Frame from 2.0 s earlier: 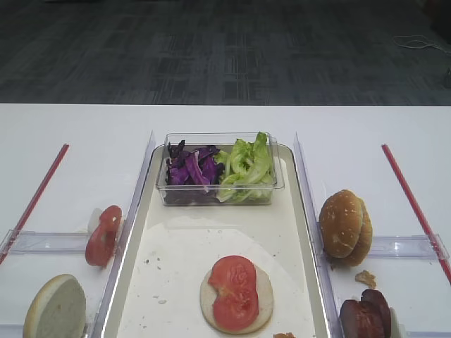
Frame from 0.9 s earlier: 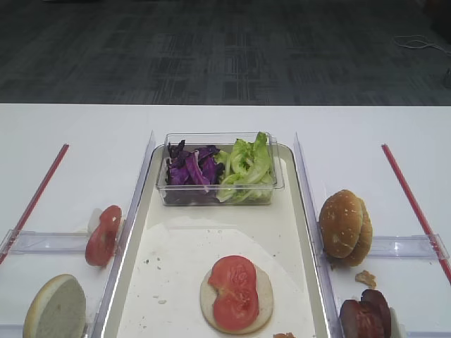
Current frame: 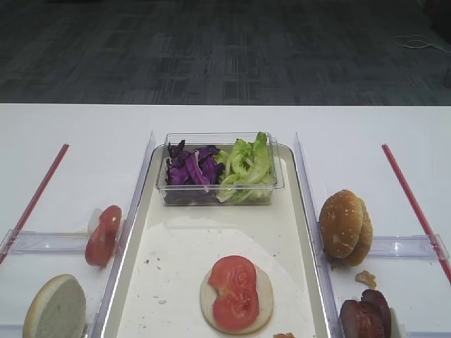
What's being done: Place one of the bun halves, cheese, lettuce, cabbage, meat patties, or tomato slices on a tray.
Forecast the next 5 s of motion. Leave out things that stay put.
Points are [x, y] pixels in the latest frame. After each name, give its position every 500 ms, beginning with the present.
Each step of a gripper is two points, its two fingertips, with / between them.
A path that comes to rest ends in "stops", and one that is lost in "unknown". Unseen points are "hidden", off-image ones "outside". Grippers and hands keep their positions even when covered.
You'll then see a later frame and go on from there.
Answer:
robot's right gripper: outside outside outside outside [449, 255]/outside [396, 313]/[439, 309] [351, 311]/[395, 309] [330, 312]/[365, 311] [338, 318]/[370, 315] [334, 324]/[365, 321] [342, 328]/[360, 326]

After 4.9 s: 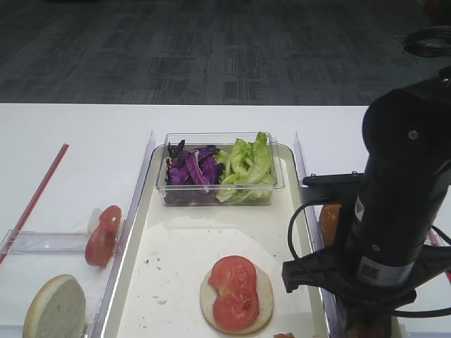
round ham-like meat patty: [356, 324] [356, 324] [356, 324] [357, 318] [358, 311] [355, 311] [335, 301] [310, 282] [295, 267] [263, 268] [246, 258]
robot's right gripper: [338, 327]/[361, 324] [347, 329]/[358, 328] [348, 330]/[358, 329] [350, 318]/[360, 317] [353, 310]/[363, 309] [355, 308]/[366, 307] [338, 300]/[349, 299] [303, 274]/[313, 274] [292, 248]/[300, 250] [258, 252]/[265, 254] [241, 248]/[248, 250]

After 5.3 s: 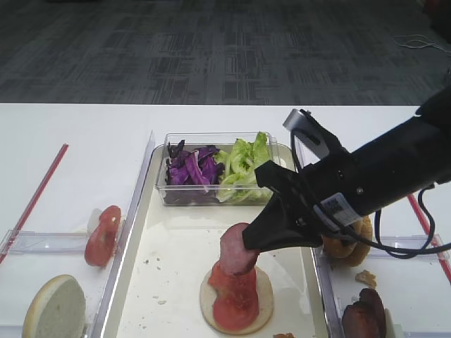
round ham-like meat patty: [239, 250] [235, 262] [235, 269] [234, 275] [238, 280] [242, 285] [246, 288] stops
robot's right gripper: [244, 237]/[250, 241] [242, 249]/[247, 253] [236, 263]/[241, 266] [241, 263]/[247, 267] [244, 269]/[249, 273] [239, 265]/[253, 276] [228, 256]/[262, 284] [227, 253]/[262, 284] [223, 250]/[256, 283] [228, 252]/[263, 282] [232, 238]/[270, 267]

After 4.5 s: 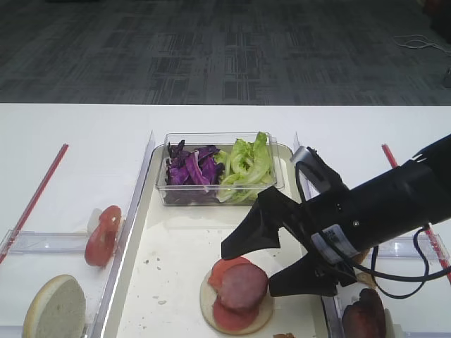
robot's right gripper: [228, 252]/[263, 282] [232, 239]/[270, 269] [247, 216]/[292, 237] [303, 211]/[349, 214] [347, 211]/[387, 206] [363, 209]/[403, 202] [413, 193]/outside [431, 193]/outside [442, 197]/outside outside outside

